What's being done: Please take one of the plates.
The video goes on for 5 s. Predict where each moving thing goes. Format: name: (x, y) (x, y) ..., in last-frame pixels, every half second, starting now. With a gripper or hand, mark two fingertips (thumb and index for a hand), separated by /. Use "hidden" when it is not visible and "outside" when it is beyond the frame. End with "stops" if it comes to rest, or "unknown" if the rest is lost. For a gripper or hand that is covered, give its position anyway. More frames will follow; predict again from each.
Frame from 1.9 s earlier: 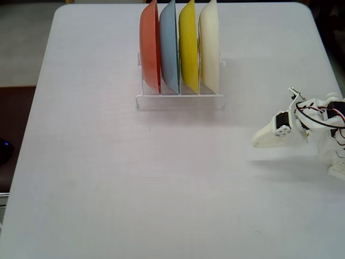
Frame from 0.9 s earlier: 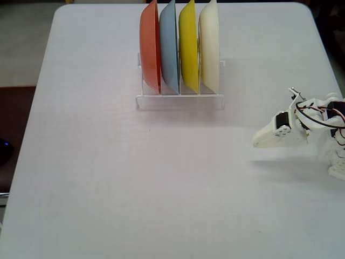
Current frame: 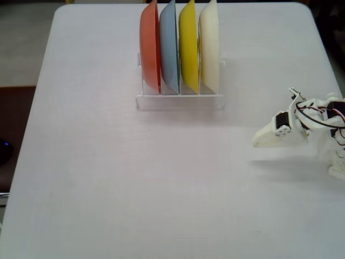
gripper: (253, 144)/(253, 144) (253, 144)/(253, 144) (253, 144)/(253, 144) (253, 144)/(253, 144) (254, 144)/(254, 144) (252, 110)/(252, 109) (247, 82)/(247, 82) (240, 57)/(232, 59) (230, 42)/(219, 47) (220, 40)/(209, 46) (214, 39)/(206, 44)

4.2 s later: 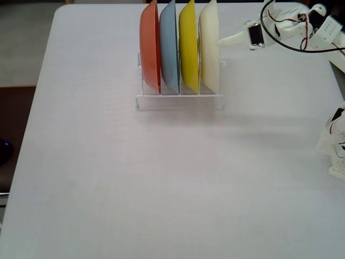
cream plate: (210, 47) (212, 46) (214, 44) (216, 39) (218, 16) (233, 7) (235, 11) (220, 30) (187, 54) (158, 82) (137, 81)
gripper: (227, 39)/(215, 45) (217, 39)/(206, 45) (214, 40)/(212, 41) (219, 29)/(218, 30) (220, 4)/(220, 5) outside outside outside (214, 22)/(214, 22) (192, 54)/(193, 53) (161, 49)/(161, 49)

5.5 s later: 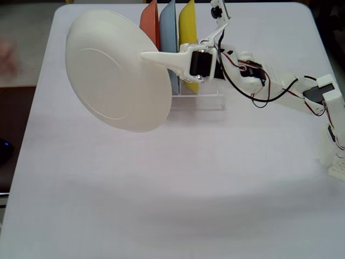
cream plate: (119, 71) (109, 92) (110, 98) (111, 96) (107, 97) hidden hidden hidden hidden hidden hidden
human hand: (5, 77)/(15, 63) (45, 75)/(70, 52) (53, 87)/(65, 60) (52, 84)/(65, 58) (48, 85)/(61, 58) outside outside outside outside outside outside
gripper: (151, 50)/(152, 50) (144, 73)/(144, 73) (144, 76)/(145, 76) (143, 77)/(147, 78) (141, 93)/(148, 100) (156, 82)/(158, 86) (202, 58)/(201, 51) (223, 76)/(218, 60) (235, 100)/(230, 82) (239, 118)/(235, 100) (243, 127)/(239, 112)

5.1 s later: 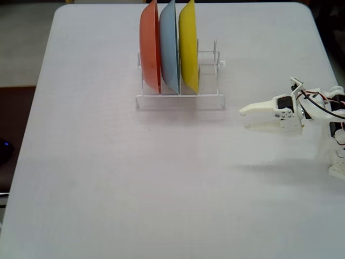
gripper: (244, 124)/(241, 113) (245, 127)/(245, 127) (246, 130)/(246, 129) (250, 133)/(250, 133) (252, 127)/(252, 127) (255, 123)/(255, 122) (257, 130)/(257, 130) (254, 143)/(254, 143) (254, 149)/(254, 149) stops

